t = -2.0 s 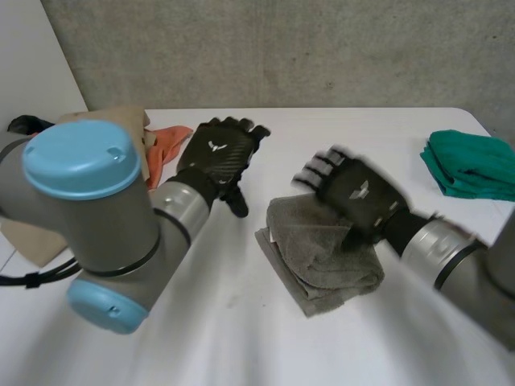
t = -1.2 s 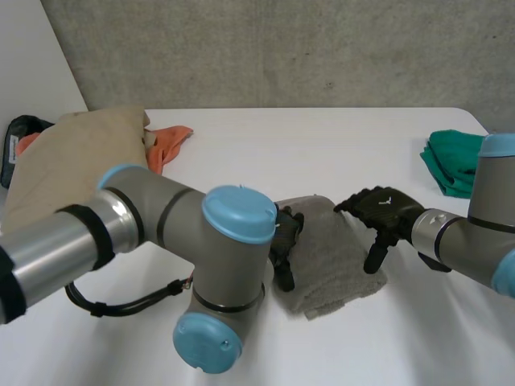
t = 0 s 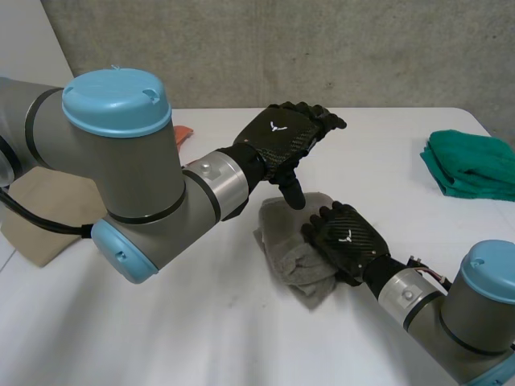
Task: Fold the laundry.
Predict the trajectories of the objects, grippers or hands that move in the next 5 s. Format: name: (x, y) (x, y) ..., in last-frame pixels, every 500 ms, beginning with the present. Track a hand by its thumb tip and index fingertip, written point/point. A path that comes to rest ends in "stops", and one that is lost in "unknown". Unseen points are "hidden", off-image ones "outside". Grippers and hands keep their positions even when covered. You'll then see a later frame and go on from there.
gray towel: (307, 247) (378, 129) (476, 147) (478, 150) (480, 153) stops
khaki shorts: (77, 180) (77, 180) (77, 180) (77, 180) (77, 180) (127, 195) (251, 232) (303, 249) (280, 197) (240, 106) (224, 216)
left robot hand: (299, 206)/(344, 125) (286, 162)/(332, 71) (293, 175)/(336, 86) (215, 172)/(247, 95) (134, 169)/(155, 103) (127, 175)/(140, 120) (232, 195)/(243, 152) (274, 228)/(293, 169) (258, 173)/(277, 117) (230, 55)/(240, 26) (222, 242)/(239, 195)
right robot hand: (341, 277)/(305, 230) (391, 132)/(383, 95) (505, 163)/(499, 125) (464, 178)/(445, 129) (421, 194)/(389, 131) (404, 203)/(367, 132) (430, 203)/(398, 129) (417, 224)/(384, 154) (401, 171)/(372, 117) (398, 60)/(381, 27) (359, 214)/(339, 158)

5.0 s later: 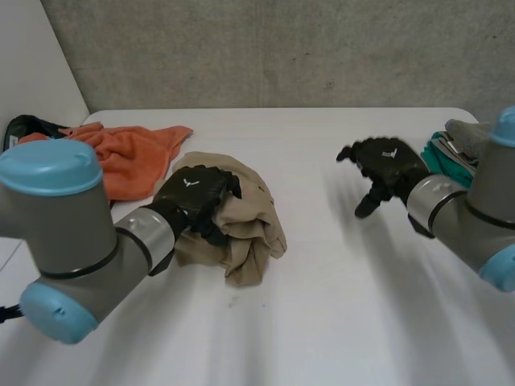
khaki shorts: (224, 216) (224, 216) (225, 176) (265, 173) (308, 191) (319, 198) (319, 198) (314, 191) (314, 189) (314, 187) (314, 259)
left robot hand: (222, 242)/(239, 195) (188, 253)/(200, 196) (183, 143)/(185, 109) (191, 97)/(190, 76) (196, 86)/(188, 31) (244, 186)/(260, 132) (269, 291)/(289, 240) (249, 249)/(270, 209) (243, 237)/(259, 206) (237, 226)/(248, 202) (241, 345)/(250, 329)
right robot hand: (359, 214)/(339, 158) (287, 256)/(273, 203) (325, 129)/(312, 95) (360, 69)/(348, 46) (363, 86)/(355, 30) (420, 146)/(405, 91) (421, 242)/(393, 209) (415, 237)/(386, 202) (418, 233)/(393, 203) (421, 229)/(399, 204) (446, 301)/(414, 279)

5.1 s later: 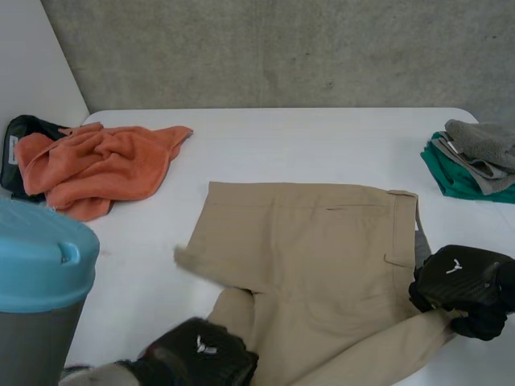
khaki shorts: (314, 283) (314, 212) (310, 218) (310, 218) (310, 218) (310, 219) (312, 221) (288, 225) (288, 231) (286, 232) (284, 231)
left robot hand: (243, 384)/(253, 372) (203, 170)/(213, 149) (210, 196)/(230, 150) (198, 216)/(216, 175) (185, 236)/(201, 201) (187, 232)/(204, 183) (174, 210)/(189, 155) (194, 145)/(207, 87) (244, 241)/(250, 189) (264, 238)/(289, 176) (277, 209)/(327, 135)
right robot hand: (454, 325)/(418, 304) (398, 186)/(377, 156) (402, 224)/(371, 160) (407, 243)/(379, 186) (412, 262)/(387, 212) (396, 237)/(374, 201) (348, 204)/(314, 174) (295, 220)/(252, 142) (330, 244)/(301, 182) (326, 259)/(297, 198) (312, 272)/(278, 208)

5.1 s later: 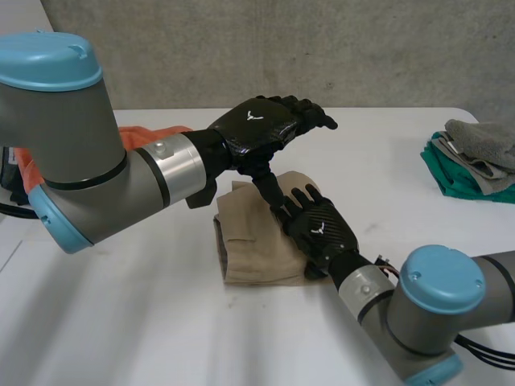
khaki shorts: (283, 231) (314, 192) (492, 98) (487, 135) stops
orange towel: (101, 167) (101, 167) (101, 167) (101, 167) (101, 167) (101, 167) (101, 160) (149, 185) (196, 210) (243, 235) (248, 205)
dark shorts: (39, 159) (39, 159) (39, 159) (39, 159) (39, 159) (39, 159) (39, 158) (60, 170) (82, 183) (103, 196) (103, 196)
left robot hand: (279, 203)/(335, 126) (276, 183)/(329, 101) (270, 133)/(315, 32) (288, 158)/(336, 62) (299, 138)/(352, 28) (90, 138)/(113, 71) (103, 164)/(111, 137) (141, 197)/(153, 158) (179, 229)/(195, 179) (216, 262)/(237, 199) (207, 215)/(225, 172)
right robot hand: (309, 274)/(274, 210) (310, 211)/(290, 170) outside outside outside (409, 166)/(381, 86) (396, 220)/(361, 148) (373, 223)/(342, 155) (351, 227)/(322, 161) (328, 231)/(303, 168) (323, 181)/(307, 147)

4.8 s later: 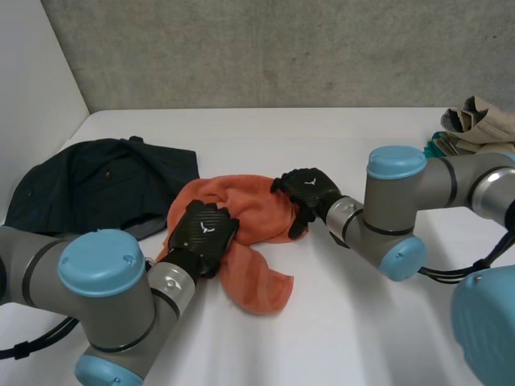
orange towel: (235, 235) (267, 161) (303, 219) (282, 225) (285, 217) (296, 156) (312, 60) (295, 155) (295, 187) (296, 187) (291, 187)
left robot hand: (212, 273)/(236, 227) (199, 129)/(208, 90) (204, 190)/(215, 163) (204, 190)/(217, 130) (195, 159)/(205, 123) (161, 98)/(168, 80) (111, 16)/(117, 13) (148, 148)/(151, 131) (157, 180)/(161, 160) (155, 179)/(159, 158) (151, 175)/(157, 154)
right robot hand: (293, 236)/(273, 190) (368, 100)/(357, 82) (366, 190)/(352, 175) (369, 237)/(352, 219) (389, 209)/(374, 192) (429, 132)/(416, 121) (484, 22)/(472, 20) (418, 181)/(395, 152) (407, 237)/(395, 183) (415, 229)/(384, 187) (407, 211)/(381, 192)

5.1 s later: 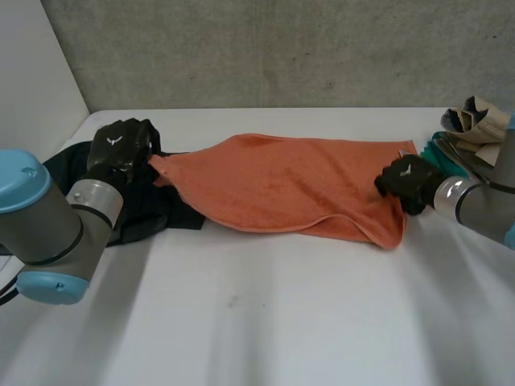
orange towel: (290, 187) (295, 204) (306, 236) (283, 197) (246, 156) (241, 143) (251, 155) (263, 181) (275, 229) (271, 186) (266, 122)
left robot hand: (150, 175)/(157, 154) (140, 193)/(146, 170) (133, 230)/(135, 209) (137, 142)/(135, 120) (125, 51)/(124, 30) (131, 19)/(129, 0) (105, 55)/(109, 32) (94, 109)/(103, 84) (122, 184)/(126, 164) (105, 129)/(108, 107) (87, 43)/(91, 19)
right robot hand: (405, 207)/(381, 192) (452, 216)/(430, 200) (489, 230)/(471, 215) (460, 137)/(450, 105) (438, 95)/(432, 42) (376, 187)/(365, 131) (414, 167)/(403, 135) (435, 170)/(424, 158) (409, 238)/(398, 220) (429, 178)/(416, 153) (451, 69)/(440, 48)

